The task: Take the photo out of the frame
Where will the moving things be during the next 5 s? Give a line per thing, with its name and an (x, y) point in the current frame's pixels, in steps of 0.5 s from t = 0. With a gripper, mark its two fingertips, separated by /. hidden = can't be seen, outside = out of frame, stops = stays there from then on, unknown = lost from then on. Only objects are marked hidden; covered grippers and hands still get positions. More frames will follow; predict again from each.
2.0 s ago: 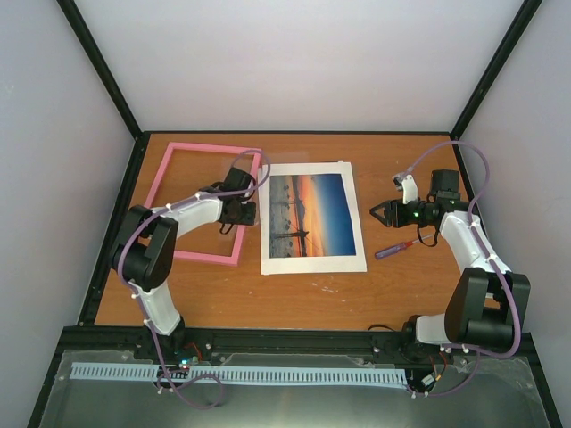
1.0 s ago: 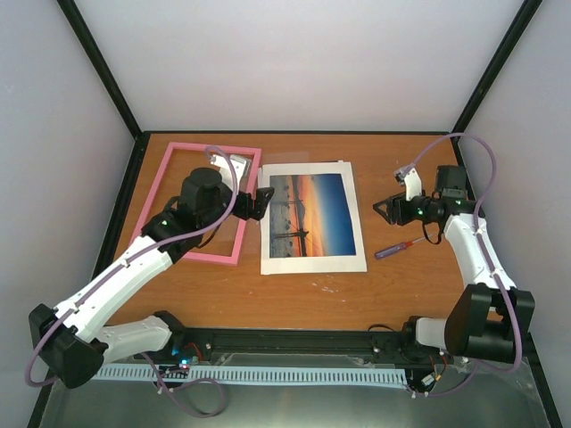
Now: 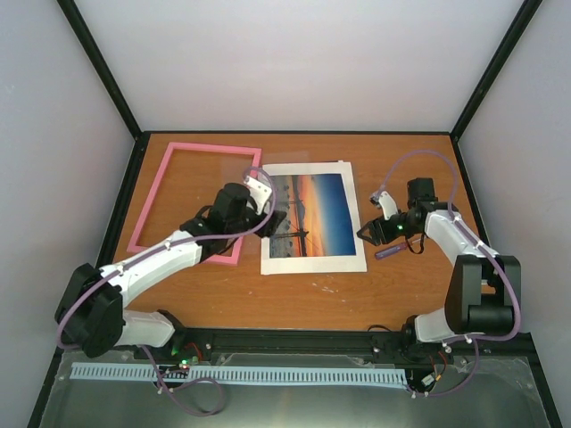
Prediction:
white paper mat: (311, 216) (311, 216) (311, 216) (311, 216) (316, 217) (323, 217) (323, 217) (322, 217) (318, 218) stops
robot's left gripper: (267, 203)/(286, 215) (278, 234)/(297, 247) (278, 231)/(297, 244) (276, 234)/(295, 246) (281, 241)/(300, 255) (287, 244)/(304, 260) (295, 254)/(307, 268) (292, 260)/(305, 273) stops
robot's right gripper: (358, 234)/(371, 228) (361, 230)/(376, 226) (352, 220)/(369, 215) (347, 222)/(366, 215) (357, 221)/(375, 214) (368, 219)/(387, 214) (363, 228)/(380, 225) (357, 228)/(371, 228) (354, 227)/(366, 228) (351, 223)/(362, 224) (357, 231)/(370, 231)

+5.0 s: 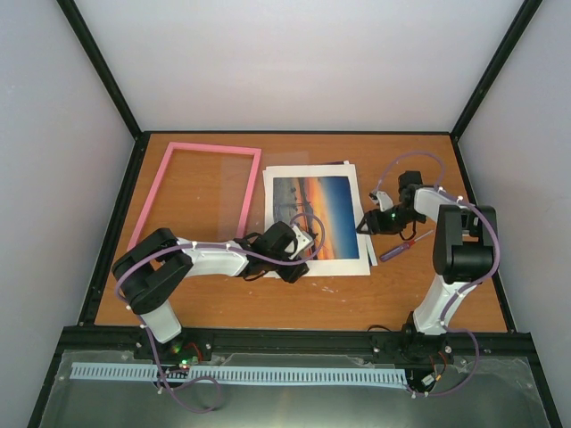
robot's left gripper: (295, 259)/(308, 271) (295, 259)/(308, 271) (296, 258)/(308, 271) (296, 258)/(309, 271) (296, 258)/(309, 271) (298, 257)/(311, 270) (299, 258)/(312, 271) (315, 260)/(327, 280) (324, 254)/(333, 272) (335, 256)/(344, 275) (339, 251)/(344, 260)
robot's right gripper: (357, 231)/(370, 231) (356, 236)/(368, 236) (354, 235)/(366, 236) (356, 234)/(368, 235) (355, 237)/(367, 237) (351, 236)/(361, 238) (347, 235)/(356, 238) stops

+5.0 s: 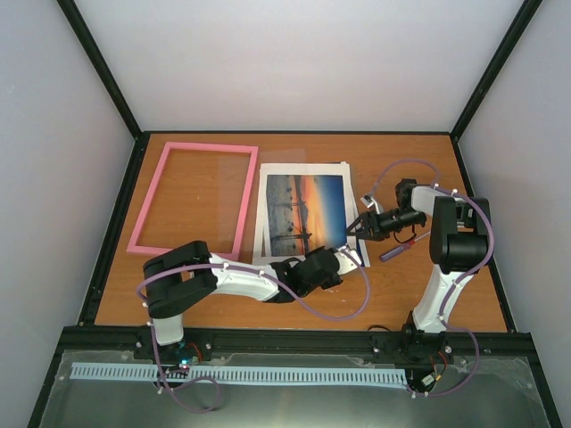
sunset photo: (311, 215) (311, 215) (311, 215) (311, 215) (311, 215) (311, 215) (310, 215) (309, 215) (309, 216) (311, 216) (355, 198)
robot's left gripper: (340, 252)/(343, 259) (339, 251)/(339, 251) (332, 240)/(332, 240) (330, 241)/(330, 241) (329, 243)/(329, 243) (327, 244)/(327, 244) stops
robot's right gripper: (346, 233)/(353, 236) (349, 230)/(357, 233) (357, 230)/(369, 233) (355, 230)/(366, 234) (352, 228)/(362, 233) (351, 227)/(359, 232) (352, 228)/(358, 231) (351, 228)/(355, 231) (352, 233)/(355, 235) (354, 235)/(354, 235) (394, 212)/(394, 212)

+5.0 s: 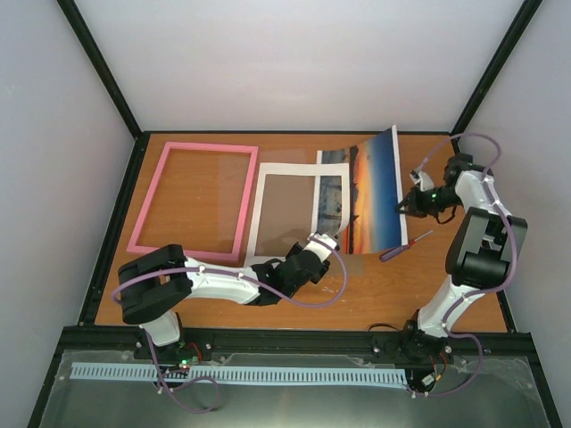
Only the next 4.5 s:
sunset photo: (358, 196) (410, 134) (352, 151) (319, 191) (314, 209) (311, 221) stops
robot's left gripper: (323, 245)/(323, 245) (320, 233)/(338, 249) (275, 233)/(299, 244) (237, 231)/(264, 234) (235, 236)/(261, 239) (238, 239)/(265, 243) (234, 236)/(262, 238) (219, 192)/(247, 192) (198, 188)/(230, 187) (183, 185)/(217, 178)
robot's right gripper: (396, 211)/(396, 211) (430, 162)/(430, 162) (382, 177)/(382, 177) (362, 219)/(362, 219) (355, 238)/(355, 238) (351, 237)/(354, 242) (363, 227)/(371, 231) (378, 193)/(393, 190) (385, 187)/(416, 182) (400, 170)/(434, 171)

